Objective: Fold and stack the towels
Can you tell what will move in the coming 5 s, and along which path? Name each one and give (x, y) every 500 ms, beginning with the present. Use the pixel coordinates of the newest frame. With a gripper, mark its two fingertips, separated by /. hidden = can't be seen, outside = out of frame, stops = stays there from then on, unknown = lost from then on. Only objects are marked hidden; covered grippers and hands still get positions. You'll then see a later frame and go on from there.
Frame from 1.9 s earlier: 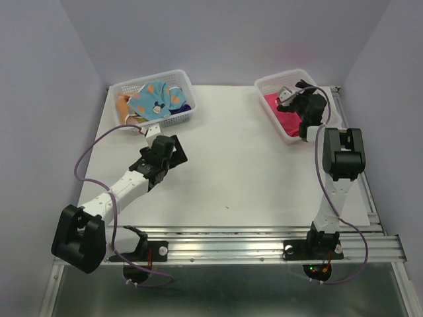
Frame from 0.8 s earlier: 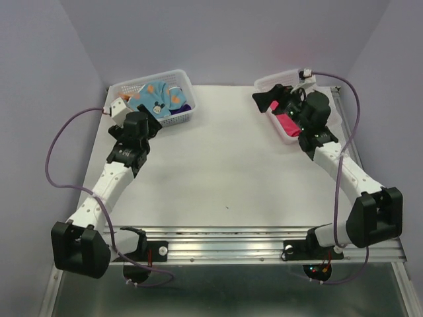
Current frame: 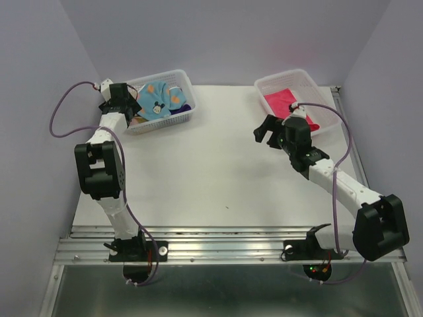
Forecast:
orange polka-dot towel: (132, 109) (129, 104) (133, 98) (186, 130) (202, 147) (216, 148) (232, 148) (232, 147) (233, 147) (232, 147) (240, 144)
robot's left gripper: (120, 119)/(134, 109) (129, 112)/(129, 112) (114, 48)/(114, 48) (207, 107)/(207, 107) (199, 126)/(199, 126) (251, 139)/(257, 139) (216, 145)/(237, 146) (202, 164)/(221, 161) (208, 156)/(211, 155) (209, 151)/(209, 151) (206, 140)/(206, 140)
robot's right gripper: (255, 130)/(274, 135) (257, 132)/(276, 138) (264, 134)/(282, 139) (269, 139)/(287, 145) (264, 144)/(281, 150) (263, 147)/(281, 153) (249, 156)/(267, 159) (250, 150)/(271, 151) (238, 137)/(257, 134) (242, 134)/(242, 134) (255, 118)/(255, 118)

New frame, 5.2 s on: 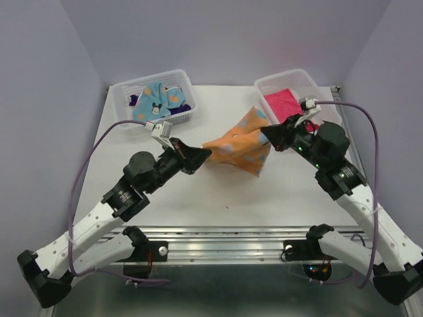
orange polka-dot towel: (243, 143) (239, 184) (228, 173) (227, 172) stops
robot's left gripper: (210, 149)/(210, 149) (208, 141)/(208, 141) (186, 138)/(205, 132) (196, 180)/(215, 176) (204, 187)/(222, 183) (201, 184)/(219, 181) (182, 211)/(201, 204) (190, 215)/(200, 212) (198, 213)/(198, 213) (195, 217)/(195, 217) (196, 220)/(196, 220)
robot's right gripper: (261, 127)/(261, 127) (262, 131)/(262, 131) (237, 132)/(257, 132) (238, 176)/(257, 177) (234, 184)/(252, 185) (238, 183)/(257, 185) (244, 204)/(264, 205) (247, 208)/(268, 209) (248, 210)/(269, 211) (248, 219)/(264, 219) (246, 223)/(250, 223)

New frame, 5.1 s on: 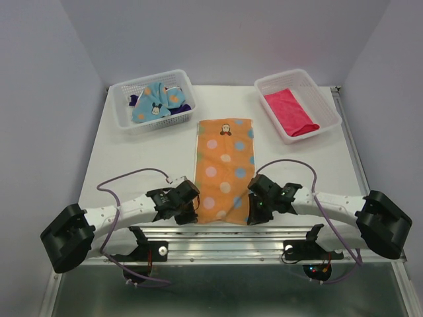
orange polka-dot towel: (225, 172) (225, 172) (227, 175) (227, 172) (227, 159) (227, 152) (227, 147) stops
robot's left gripper: (196, 220)/(196, 220) (198, 220)/(198, 220) (203, 222)/(203, 222) (208, 200)/(208, 200) (198, 160)/(198, 160) (201, 135)/(201, 135) (200, 123)/(200, 123) (200, 124)/(200, 124) (193, 126)/(208, 121) (191, 155)/(211, 149) (191, 169)/(207, 163)
robot's right gripper: (249, 223)/(250, 223) (253, 218)/(253, 218) (257, 222)/(257, 222) (258, 201)/(258, 201) (254, 162)/(254, 162) (261, 134)/(261, 134) (258, 122)/(258, 122) (256, 122)/(256, 122) (245, 120)/(256, 122) (241, 143)/(259, 145) (250, 164)/(263, 169)

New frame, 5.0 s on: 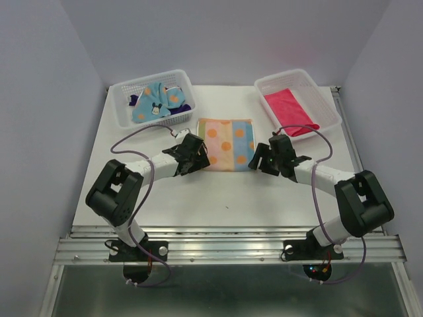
orange polka-dot towel: (226, 145) (225, 150) (225, 157) (227, 167) (225, 160) (224, 158) (224, 155) (224, 153) stops
robot's left gripper: (191, 169)/(207, 163) (199, 166)/(199, 166) (196, 179)/(196, 179) (198, 186)/(198, 186) (195, 163)/(195, 163) (194, 150)/(194, 150) (198, 143)/(198, 143) (198, 139)/(198, 139) (192, 137)/(203, 134) (185, 152)/(204, 146) (176, 164)/(195, 156)
robot's right gripper: (250, 165)/(263, 169) (254, 168)/(255, 169) (256, 179)/(256, 179) (260, 186)/(260, 186) (258, 166)/(258, 166) (254, 152)/(254, 152) (257, 150)/(257, 150) (256, 148)/(256, 148) (250, 141)/(258, 143) (244, 147)/(259, 149) (242, 152)/(254, 155)

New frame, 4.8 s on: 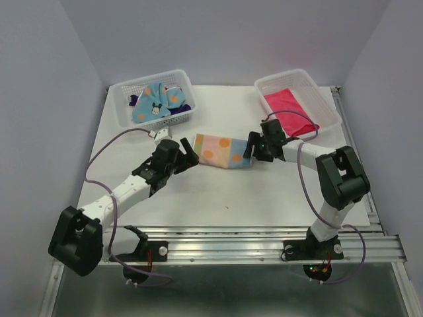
orange polka-dot towel: (223, 151) (222, 151) (239, 159) (259, 167) (288, 169) (303, 159) (308, 137) (306, 131) (303, 127) (295, 120) (290, 116)
robot's left gripper: (178, 164)/(197, 157) (174, 166)/(193, 158) (167, 166)/(186, 156) (160, 157)/(180, 147) (149, 144)/(170, 132) (142, 144)/(163, 132) (140, 146)/(161, 133) (139, 146)/(160, 132) (139, 146)/(159, 132) (139, 147)/(159, 133) (142, 148)/(163, 134)
robot's right gripper: (244, 155)/(257, 158) (245, 151)/(250, 152) (249, 150)/(249, 150) (272, 148)/(272, 148) (296, 147)/(296, 147) (310, 130)/(310, 130) (313, 107)/(313, 107) (305, 100)/(305, 100) (298, 99)/(298, 99) (293, 96)/(293, 96) (291, 94)/(291, 94)

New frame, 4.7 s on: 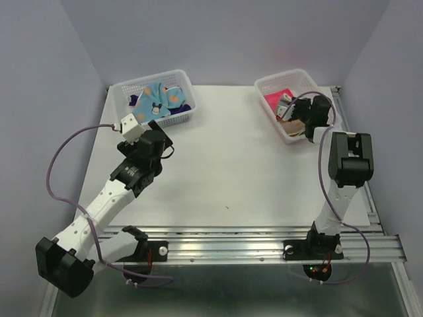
blue polka-dot towel: (157, 102) (157, 102) (157, 102) (157, 102) (157, 102) (157, 103) (158, 103) (158, 101) (159, 95) (163, 91) (223, 135)
robot's left gripper: (141, 148)/(161, 134) (142, 147)/(162, 134) (141, 146)/(161, 133) (140, 139)/(160, 125) (148, 112)/(168, 104) (149, 92)/(168, 86) (145, 100)/(163, 95) (155, 99)/(156, 99) (146, 79)/(146, 79) (160, 60)/(160, 60) (207, 112)/(208, 112)
robot's right gripper: (292, 98)/(292, 98) (290, 91)/(290, 91) (285, 97)/(294, 80) (256, 78)/(274, 61) (249, 115)/(266, 119) (252, 131)/(269, 137) (252, 133)/(269, 138) (251, 133)/(269, 138) (251, 135)/(269, 140) (255, 136)/(272, 141) (269, 138)/(286, 145)

